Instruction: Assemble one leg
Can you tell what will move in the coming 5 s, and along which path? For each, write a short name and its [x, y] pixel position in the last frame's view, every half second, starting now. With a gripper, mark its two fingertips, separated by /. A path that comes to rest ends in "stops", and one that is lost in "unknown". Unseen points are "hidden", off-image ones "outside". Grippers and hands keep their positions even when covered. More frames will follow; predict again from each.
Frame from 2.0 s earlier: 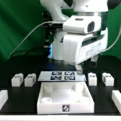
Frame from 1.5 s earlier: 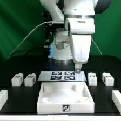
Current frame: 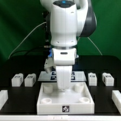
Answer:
white square tabletop: [65, 98] [64, 99] [73, 102] [84, 104] [92, 105] stops
gripper: [63, 90]/[63, 87] [63, 89]/[63, 88] [68, 89]/[68, 89] [87, 95]/[87, 94] [87, 95]/[87, 93] [88, 99]/[86, 90] [88, 99]/[85, 90] [89, 89]/[91, 82] [97, 84]/[109, 78] [108, 82]/outside [100, 79]/[117, 77]

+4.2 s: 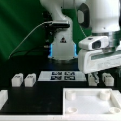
white table leg with tags: [108, 79] [108, 79] [108, 79] [108, 79] [108, 79] [108, 79] [109, 79] [109, 79] [109, 71] [109, 62] [111, 64]
gripper: [102, 82]/[118, 78] [106, 82]/outside [103, 76]/[120, 75] [104, 77]/[120, 75] [103, 80]/[119, 79] [105, 81]/[120, 80] [109, 80]/[116, 80] [109, 80]/[116, 80] [108, 71]/[116, 70] [108, 58]/[117, 57] [105, 57]/[115, 56]

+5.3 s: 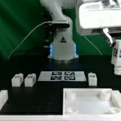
white table leg with tags: [119, 56] [110, 75] [112, 89] [116, 93] [116, 98] [116, 98] [116, 99] [116, 99] [116, 99] stops
gripper: [115, 45]/outside [106, 63]/[116, 62] [107, 78]/[118, 77] [111, 82]/outside [112, 88]/outside [110, 89]/outside [105, 90]/outside [104, 90]/outside [109, 86]/outside [108, 93]/outside [112, 93]/outside

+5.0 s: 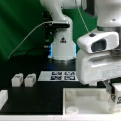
white table leg with tags: [117, 99] [116, 99] [114, 98] [112, 98] [113, 98] [113, 98] [113, 98] [114, 98] [115, 98] stops
gripper: [112, 93]/outside [112, 93]/outside [108, 92]/[120, 92] [108, 90]/[118, 92] [110, 89]/[117, 92] [105, 87]/outside [100, 88]/outside [105, 91]/outside [108, 91]/[120, 91] [108, 89]/[114, 92] [114, 87]/[116, 91]

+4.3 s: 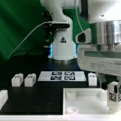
gripper: [107, 90]/[116, 92] [114, 87]/[116, 91] [112, 87]/[119, 93] [105, 88]/outside [104, 90]/outside [110, 90]/outside [113, 90]/[116, 94] [116, 89]/[114, 95] [111, 87]/outside [110, 90]/outside [115, 91]/outside

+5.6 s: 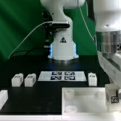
white table leg with tags: [113, 99] [114, 98] [114, 98] [114, 98] [114, 100] [116, 101] stops
gripper: [116, 91]/[120, 96] [111, 89]/outside [103, 92]/outside [103, 96]/outside [107, 96]/[119, 98] [111, 94]/[116, 100] [112, 92]/[115, 101] [107, 93]/outside [106, 94]/outside [110, 96]/outside [112, 96]/outside

